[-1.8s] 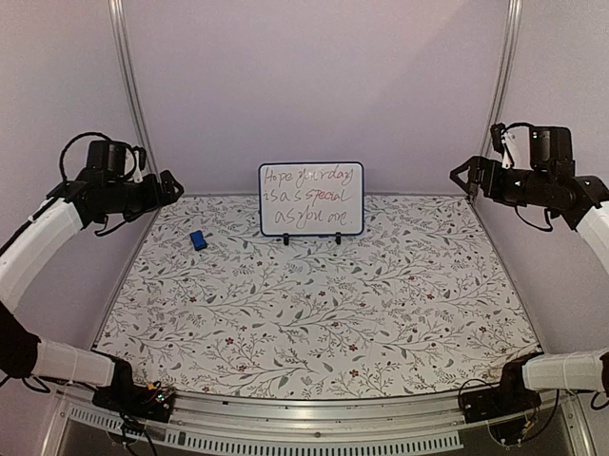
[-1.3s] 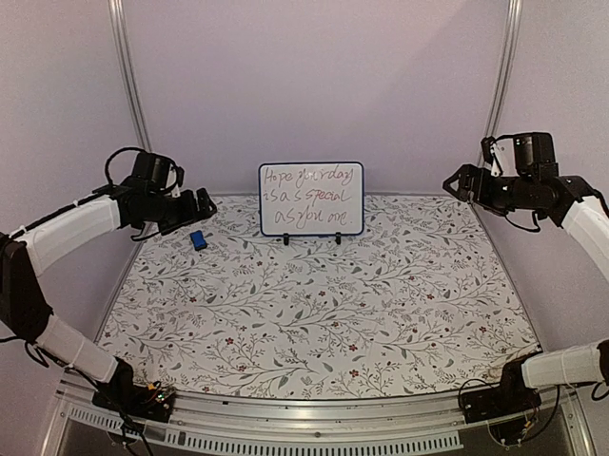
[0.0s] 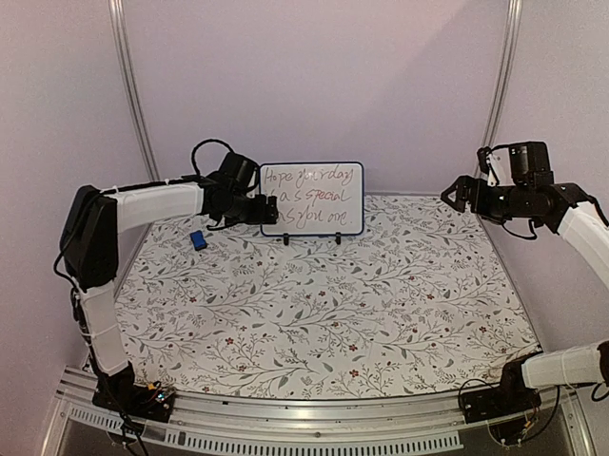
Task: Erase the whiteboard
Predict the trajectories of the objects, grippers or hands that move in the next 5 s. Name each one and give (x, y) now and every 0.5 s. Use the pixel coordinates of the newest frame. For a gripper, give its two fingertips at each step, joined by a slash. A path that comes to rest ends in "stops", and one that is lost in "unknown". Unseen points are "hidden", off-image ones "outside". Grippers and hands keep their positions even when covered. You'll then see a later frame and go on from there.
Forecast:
blue-framed whiteboard: (311, 199) (311, 199) (311, 199) (311, 199) (312, 198) (313, 198) (313, 198) (314, 198) (316, 201) (325, 213) (354, 244)
robot's left gripper: (246, 217)/(277, 216) (256, 223)/(281, 224) (263, 227)/(286, 229) (271, 229)/(290, 232) (275, 235)/(290, 237) (279, 234)/(287, 235) (279, 238)/(287, 239) (283, 237)/(287, 238) (284, 238)/(286, 238) (290, 250)/(292, 250) (308, 274)/(310, 275)

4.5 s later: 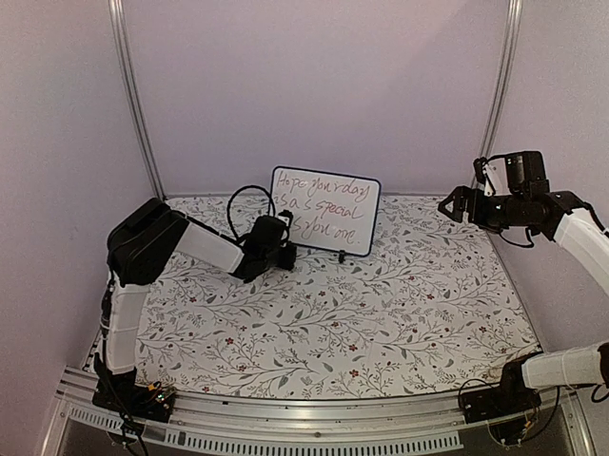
blue-framed whiteboard: (324, 211) (352, 242) (375, 268) (378, 275) stops
robot's left gripper: (289, 249)/(291, 249) (307, 272)/(309, 273) (324, 293)/(325, 294) (325, 297)/(328, 299) (300, 275)/(326, 293) (242, 256)/(277, 262) (215, 254)/(254, 259) (194, 244)/(231, 238) (175, 258)/(207, 241) (189, 247)/(218, 231) (183, 235)/(209, 221)
robot's right gripper: (441, 206)/(470, 216) (439, 205)/(465, 214) (427, 221)/(448, 226) (429, 222)/(449, 225) (431, 219)/(452, 222) (432, 227)/(455, 231) (431, 228)/(454, 234) (432, 227)/(455, 231) (431, 231)/(453, 235) (448, 220)/(471, 227) (445, 224)/(467, 232)

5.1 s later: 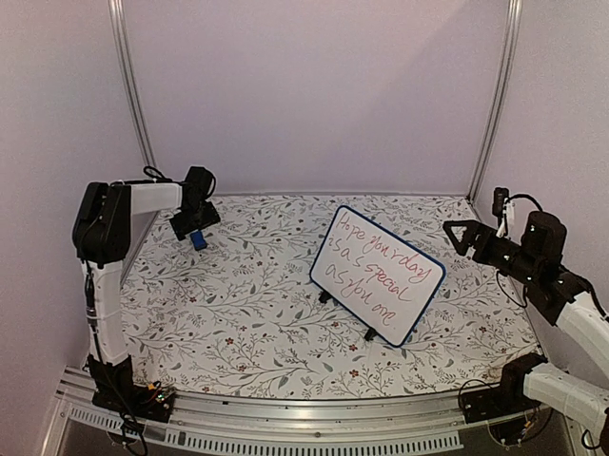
blue eraser: (198, 240) (198, 240) (198, 240) (198, 240) (210, 243) (237, 234) (283, 212) (304, 225) (315, 217) stops
robot's left gripper: (185, 234)/(209, 222) (189, 236)/(206, 229) (189, 239)/(205, 233) (192, 241)/(204, 236) (196, 240)/(203, 237) (242, 231)/(250, 231) (285, 205)/(290, 208) (306, 221)/(310, 226) (318, 212)/(322, 217) stops
robot's right gripper: (446, 224)/(468, 231) (446, 223)/(468, 231) (445, 224)/(468, 232) (445, 224)/(467, 231) (444, 225)/(466, 232) (443, 225)/(465, 233) (442, 230)/(462, 236) (437, 238)/(455, 241) (427, 247)/(444, 249) (428, 257)/(439, 255) (428, 266)/(437, 263)

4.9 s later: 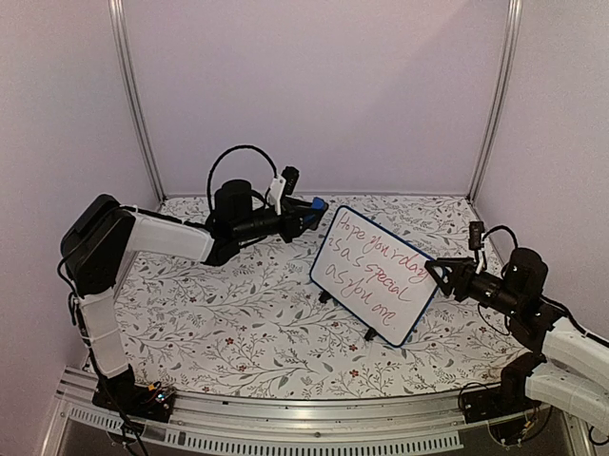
blue eraser: (316, 213) (317, 213) (317, 214) (318, 215) (319, 218) (322, 220) (328, 217) (332, 217) (329, 227) (328, 226) (327, 221)
robot's left gripper: (317, 208)/(322, 213) (318, 208)/(323, 213) (318, 209)/(323, 213) (319, 211)/(323, 216) (319, 214)/(324, 219) (321, 217)/(325, 222) (330, 213)/(335, 218) (331, 213)/(337, 218) (329, 221)/(335, 226) (327, 215)/(332, 220) (326, 214)/(332, 219)
robot's right gripper: (427, 263)/(437, 260) (434, 263)/(442, 259) (434, 259)/(441, 256) (431, 260)/(435, 258) (431, 258)/(432, 258) (430, 258)/(430, 258) (427, 257)/(427, 257) (427, 257)/(428, 257) (426, 238)/(438, 237) (403, 163)/(424, 165) (383, 217)/(396, 216)

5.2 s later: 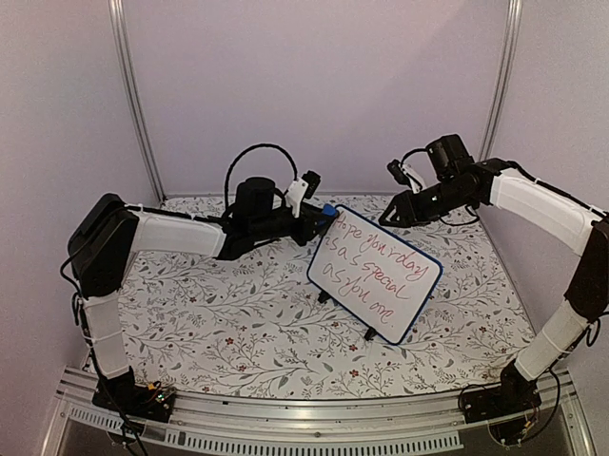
blue eraser: (326, 219) (328, 221) (329, 222) (333, 216) (336, 215) (338, 220) (338, 221) (331, 235) (333, 232) (335, 226) (337, 223)
robot's left gripper: (326, 215)/(332, 219) (328, 215)/(333, 220) (329, 217)/(334, 221) (332, 212)/(338, 217) (335, 215)/(341, 219) (337, 214)/(342, 218) (336, 215)/(342, 219) (330, 232)/(335, 235) (331, 230)/(336, 234) (342, 204)/(347, 208) (334, 225)/(339, 229)
robot's right gripper: (382, 221)/(392, 221) (384, 227)/(389, 227) (384, 232)/(387, 232) stops

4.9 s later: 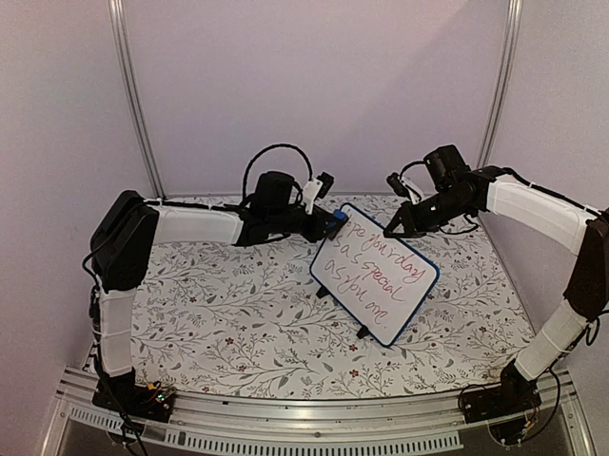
blue eraser: (336, 225) (342, 219) (344, 221) (340, 230) (337, 236) (342, 225) (342, 226) (342, 230) (342, 234) (340, 239) (337, 243)
robot's left gripper: (335, 221)/(341, 224) (339, 216)/(345, 220) (344, 216)/(349, 220) (340, 225)/(346, 229) (336, 235)/(341, 239) (344, 213)/(350, 217) (337, 233)/(343, 237) (342, 223)/(348, 226) (342, 231)/(347, 235) (340, 235)/(345, 239) (337, 240)/(343, 244)

